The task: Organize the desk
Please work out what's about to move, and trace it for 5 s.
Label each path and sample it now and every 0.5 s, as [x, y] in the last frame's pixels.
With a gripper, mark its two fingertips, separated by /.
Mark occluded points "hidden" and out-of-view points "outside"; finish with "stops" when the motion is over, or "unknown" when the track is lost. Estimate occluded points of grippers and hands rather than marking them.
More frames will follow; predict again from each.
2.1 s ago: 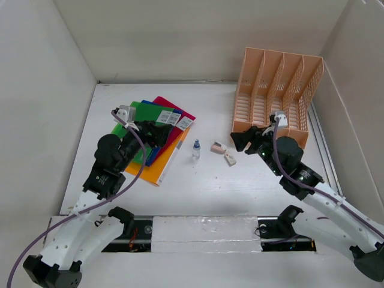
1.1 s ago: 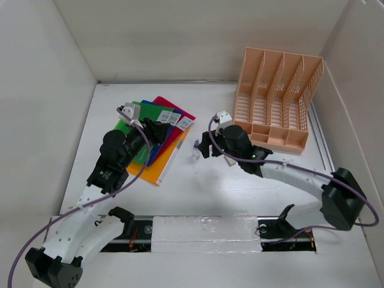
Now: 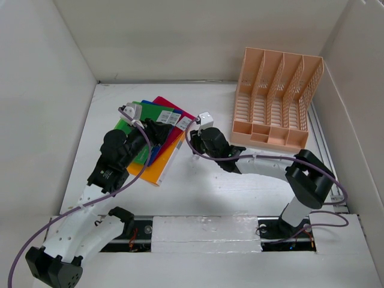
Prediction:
small spray bottle with blue cap: [196, 149] hidden hidden [239, 118] [245, 124] hidden hidden hidden [237, 126] stops
robot's right gripper: [190, 141]/[197, 139] [193, 143]/[198, 141] [198, 133]/[202, 132] [240, 105]/[245, 106] [252, 113]/[257, 114] [246, 121]/[250, 123] [234, 121]/[243, 123] [239, 119]/[241, 119] [236, 152]/[245, 155] [227, 159]/[238, 161] [224, 158]/[229, 159]

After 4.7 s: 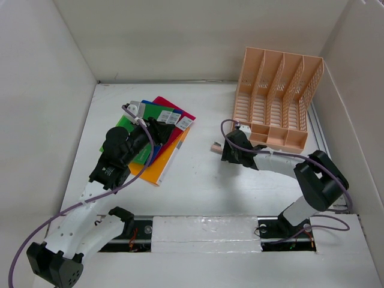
robot's right gripper: [224, 156]/[234, 158] [228, 154]/[233, 156] [286, 127]/[289, 132] [300, 136]/[301, 141] [296, 135]/[297, 140] [296, 130]/[298, 139] [295, 127]/[296, 130] [241, 129]/[247, 131] [213, 145]/[227, 144] [208, 150]/[222, 148] [208, 152]/[220, 150]

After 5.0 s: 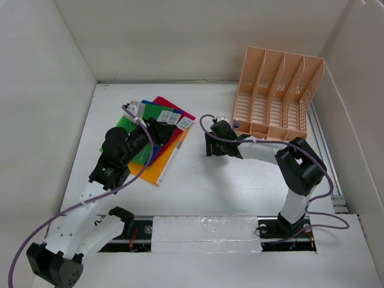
robot's left gripper: [167, 122]/[175, 125] [167, 122]/[175, 125] [167, 122]/[175, 125] [167, 122]/[175, 125] [167, 122]/[175, 125] [167, 122]/[175, 125] [167, 122]/[175, 125] [167, 122]/[175, 125] [159, 122]/[168, 122] [143, 120]/[152, 117] [145, 120]/[153, 118]
robot's right gripper: [208, 152]/[220, 150] [215, 146]/[221, 146] [288, 130]/[292, 135] [295, 136]/[296, 141] [296, 132]/[296, 138] [295, 134]/[295, 141] [296, 131]/[296, 142] [286, 124]/[286, 124] [207, 115]/[207, 115] [167, 122]/[174, 122] [165, 120]/[172, 120]

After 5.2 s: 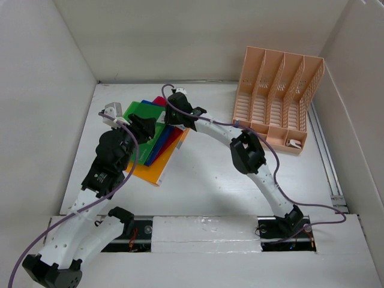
green folder: [138, 131] [136, 131] [136, 132] [136, 133] [136, 134] [137, 138] [144, 136] [166, 155] [167, 160] [167, 163] [167, 163]
blue folder: [146, 132] [146, 132] [148, 133] [148, 134] [148, 135] [149, 137] stops
orange folder: [154, 146] [154, 146] [155, 147] [155, 147] [155, 148] [156, 150] [158, 152] stops
robot's right gripper: [166, 120]/[172, 120] [171, 122]/[171, 122] [171, 113]/[174, 114] [162, 113]/[172, 115] [165, 116]/[168, 116] [168, 120]/[168, 120] [172, 105]/[172, 105] [198, 133]/[198, 133] [192, 135]/[199, 139] [191, 150]/[199, 154] [203, 152]/[211, 155]

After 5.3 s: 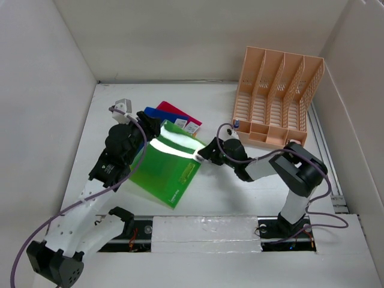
green folder: [167, 163] [165, 163] [165, 163] [166, 164] [166, 164] [164, 163] [162, 161] [174, 141] [209, 93] [249, 68] [261, 65]
robot's left gripper: [149, 121]/[159, 119] [158, 129]/[159, 129] [154, 139]/[155, 138] [152, 144]/[154, 143] [154, 144]/[156, 144] [158, 143]/[159, 142] [155, 125]/[156, 124] [147, 114]/[153, 111] [150, 110]/[156, 109] [157, 113]/[163, 112] [159, 114]/[165, 113]
robot's right gripper: [199, 152]/[206, 156] [194, 151]/[200, 154] [196, 153]/[201, 156] [192, 155]/[198, 157] [186, 156]/[192, 158] [185, 156]/[186, 157] [183, 153]/[184, 153] [181, 142]/[183, 141] [222, 91]/[224, 91] [258, 69]/[260, 69] [271, 68]/[273, 69]

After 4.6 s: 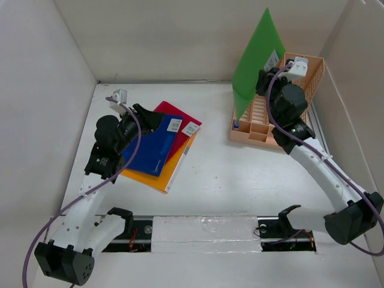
green folder: [257, 65] [262, 65] [270, 66] [268, 71] [261, 72] [259, 71] [258, 77] [257, 83] stops
robot's left gripper: [158, 114]/[164, 113] [159, 114]/[165, 113] [159, 115]/[165, 114] [160, 114]/[166, 113] [160, 114]/[166, 113] [161, 115]/[167, 113] [161, 115]/[167, 114] [161, 114]/[167, 113] [155, 115]/[161, 113] [149, 119]/[153, 117] [148, 119]/[149, 119]
robot's right gripper: [262, 69]/[264, 70] [270, 69]/[272, 70] [283, 70]/[285, 71] [270, 75]/[272, 75] [264, 73]/[266, 73] [259, 75]/[261, 76] [260, 84]/[262, 85] [253, 91]/[263, 95] [252, 87]/[254, 89] [192, 120]/[197, 120] [170, 131]/[178, 131]

